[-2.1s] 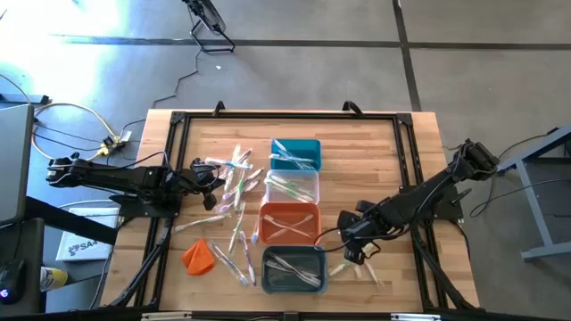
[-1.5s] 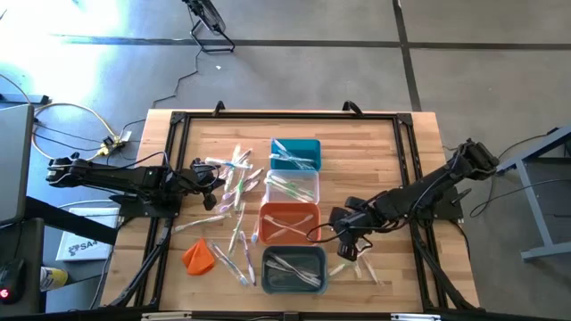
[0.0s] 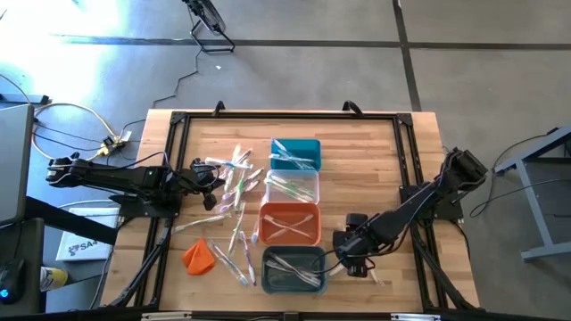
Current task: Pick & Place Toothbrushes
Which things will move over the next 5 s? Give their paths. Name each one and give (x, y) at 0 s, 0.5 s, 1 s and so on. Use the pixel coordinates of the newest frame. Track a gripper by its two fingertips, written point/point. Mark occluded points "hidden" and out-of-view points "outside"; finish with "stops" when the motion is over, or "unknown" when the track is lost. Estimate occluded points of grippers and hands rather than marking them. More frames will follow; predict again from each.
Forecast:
green wrapped toothbrush: (352, 261) hidden hidden hidden hidden hidden hidden (347, 241) (326, 207) (311, 183) (295, 166)
robot's right gripper: (348, 258)/(348, 245) (347, 263)/(347, 249) (347, 271)/(346, 258) (349, 273)/(348, 260) (350, 271)/(349, 264) (352, 271)/(352, 270) (361, 258)/(361, 257) (350, 233)/(350, 233) (326, 198)/(326, 197) (299, 168)/(300, 167) (288, 160)/(289, 159)

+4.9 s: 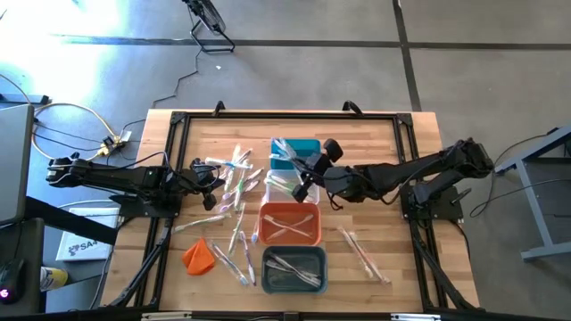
green wrapped toothbrush: (299, 164) (283, 170) (280, 173) (287, 180) (290, 187) stops
robot's right gripper: (292, 159)/(292, 158) (274, 164)/(275, 163) (277, 170)/(277, 169) (286, 174)/(287, 173) (289, 183)/(289, 182) (288, 186)/(289, 183) (288, 187)/(290, 181) (286, 191)/(288, 183) (288, 179)/(292, 171) (315, 192)/(318, 187) (348, 209)/(351, 205)

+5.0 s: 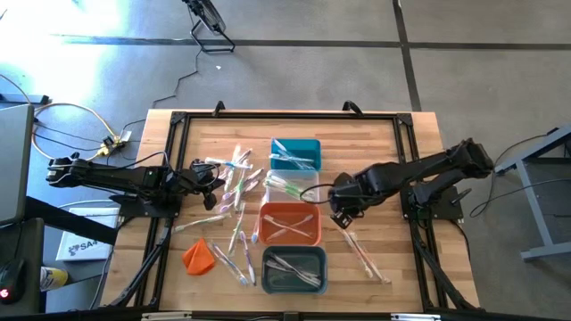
robot's right gripper: (348, 209)/(351, 205) (355, 224)/(358, 221) (354, 233)/(359, 230) (346, 250)/(354, 245) (347, 251)/(354, 246) (352, 255)/(358, 249) (351, 255)/(358, 250) (349, 258)/(354, 253) (350, 260)/(353, 258) (349, 251)/(352, 248) (351, 247)/(354, 244)

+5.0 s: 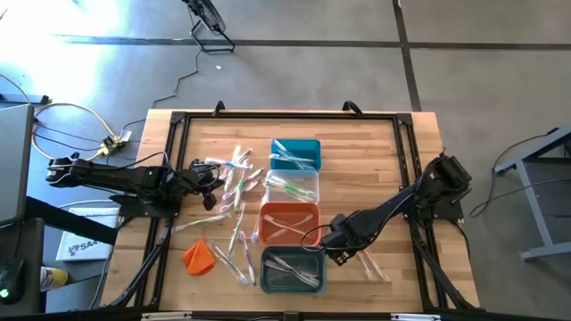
orange wrapped toothbrush: (359, 253) (359, 253) (359, 253) (360, 253) (358, 251) (343, 234) (326, 222) (309, 212) (295, 210) (288, 220) (291, 223)
robot's right gripper: (351, 247)/(354, 244) (352, 248)/(355, 245) (351, 253)/(354, 250) (351, 252)/(353, 250) (351, 251)/(352, 250) (340, 233)/(340, 233) (315, 209)/(315, 209) (300, 200)/(300, 200) (291, 205)/(291, 205) (289, 218)/(289, 218) (293, 223)/(293, 223)

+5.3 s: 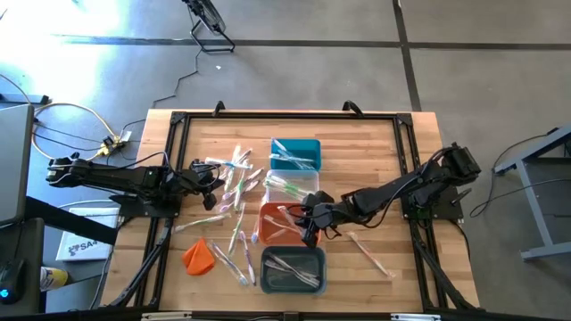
robot's left gripper: (224, 182)/(224, 182) (224, 182)/(224, 182) (224, 182)/(224, 182) (224, 182)/(224, 182) (224, 182)/(224, 182) (223, 175)/(223, 175) (231, 166)/(231, 166) (232, 157)/(232, 157) (237, 153)/(238, 158) (238, 156)/(239, 163) (238, 161)/(239, 168)
robot's right gripper: (295, 224)/(295, 224) (295, 226)/(296, 223) (315, 236)/(316, 235) (341, 235)/(341, 235) (323, 219)/(323, 219) (312, 208)/(312, 208) (312, 186)/(312, 186) (313, 179)/(313, 179) stops

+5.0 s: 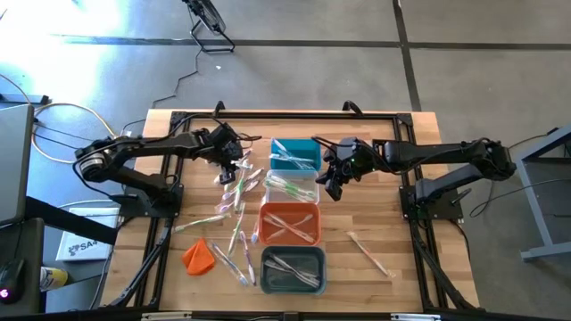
blue wrapped toothbrush: (228, 163) (230, 162) (231, 161) (242, 156) (265, 145) (286, 137) (295, 145) (297, 149) (299, 151) (301, 153) (303, 156)
robot's left gripper: (238, 161)/(239, 168) (240, 163)/(240, 171) (240, 166)/(240, 168) (252, 145)/(252, 146) (275, 117)/(275, 118) (299, 131)/(300, 132) (307, 141)/(308, 143) (307, 144)/(307, 146) (305, 140)/(308, 148) (303, 141)/(305, 145) (292, 142)/(292, 142)
robot's right gripper: (316, 181)/(316, 181) (316, 181)/(316, 181) (316, 181)/(316, 181) (325, 174)/(325, 174) (339, 164)/(339, 164) stops

